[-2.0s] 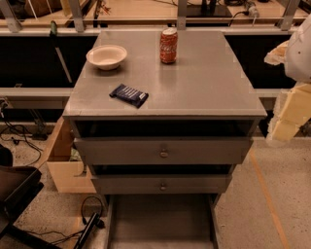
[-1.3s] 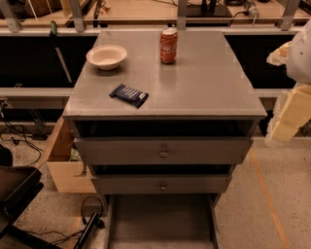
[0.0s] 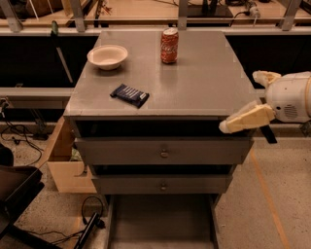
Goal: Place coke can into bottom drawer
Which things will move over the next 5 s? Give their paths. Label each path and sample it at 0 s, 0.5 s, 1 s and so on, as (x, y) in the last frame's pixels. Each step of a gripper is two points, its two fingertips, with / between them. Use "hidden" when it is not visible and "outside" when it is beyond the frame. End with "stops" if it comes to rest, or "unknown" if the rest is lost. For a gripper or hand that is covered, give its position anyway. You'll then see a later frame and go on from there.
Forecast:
robot gripper with cream fingers: (222, 127)/(255, 75) (209, 113)/(249, 63) (202, 106)/(244, 55) (189, 99)/(229, 53) (176, 86)/(213, 45) (163, 70)/(196, 34) (150, 54)/(179, 23) (152, 49)/(181, 22) (151, 49)/(177, 27) (150, 49)/(170, 32) (150, 46)/(162, 36)

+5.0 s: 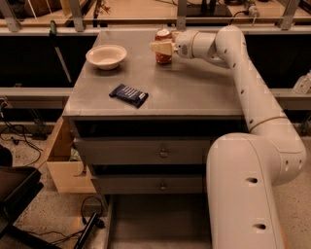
red coke can: (164, 46) (162, 47) (161, 46) (173, 28) (193, 0) (202, 14) (204, 53) (233, 136) (243, 165) (240, 173) (227, 193)
robot gripper with cream fingers: (150, 46)/(162, 36) (151, 46)/(159, 36) (149, 45)/(156, 36) (160, 28)/(168, 16) (179, 0)/(189, 0) (185, 14)/(197, 9) (187, 54)/(203, 35) (218, 135)/(232, 117) (229, 165)/(243, 148) (226, 171)/(240, 156) (215, 192)/(227, 177)

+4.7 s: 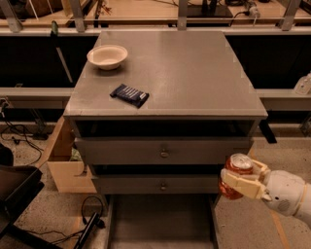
red coke can: (236, 177) (223, 201) (214, 212) (208, 216) (204, 215) (186, 212) (179, 212) (175, 214) (168, 217) (159, 221) (154, 225)
robot gripper with cream fingers: (223, 175)/(236, 160) (212, 200)/(223, 185) (205, 213)/(213, 198) (200, 217)/(206, 201) (195, 216)/(201, 201) (179, 214)/(184, 200) (171, 217)/(175, 202) (167, 220)/(170, 204) (160, 225)/(163, 208) (153, 230)/(154, 214) (148, 234)/(148, 218)

